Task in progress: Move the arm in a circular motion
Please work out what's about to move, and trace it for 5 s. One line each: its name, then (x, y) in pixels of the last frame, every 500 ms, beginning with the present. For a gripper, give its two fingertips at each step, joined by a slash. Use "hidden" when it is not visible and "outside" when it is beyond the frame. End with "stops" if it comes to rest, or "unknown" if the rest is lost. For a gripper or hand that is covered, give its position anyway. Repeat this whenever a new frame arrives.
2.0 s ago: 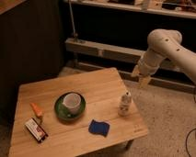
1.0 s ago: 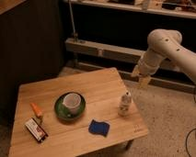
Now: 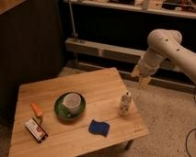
robot's right gripper: (138, 89)/(131, 75) (145, 84)/(139, 70) (151, 88)/(145, 72) (148, 105)/(141, 85) (125, 110)/(114, 88) (105, 92)/(93, 73) (110, 77)/(100, 61) (128, 82)/(120, 68) (148, 92)/(142, 77) (156, 104)/(147, 87) (137, 112)/(124, 93)

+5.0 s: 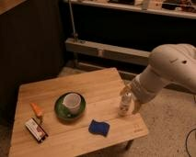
robot's right gripper: (137, 112)/(124, 93) (114, 103)/(98, 85) (118, 90)/(105, 73) (126, 79)/(116, 64) (141, 88)/(134, 75) (156, 98)/(150, 83) (152, 106)/(142, 89) (131, 110)/(116, 92) (112, 101)/(97, 83) (115, 84)/(101, 69) (119, 73)/(109, 60)

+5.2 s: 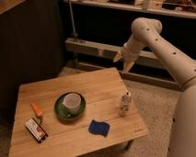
robot's right gripper: (123, 73)/(113, 61) (140, 84)/(133, 71) (156, 98)/(148, 84) (157, 109)/(146, 93) (134, 116)/(120, 98) (104, 110)/(87, 93) (102, 99)/(87, 83) (109, 83)/(97, 69) (118, 77)/(109, 65) (137, 84)/(130, 72) (153, 96)/(147, 82)

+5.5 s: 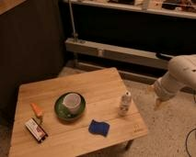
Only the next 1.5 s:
robot's right gripper: (155, 109)/(144, 92) (135, 112)/(119, 94) (113, 103)/(97, 85) (107, 85)/(94, 69)

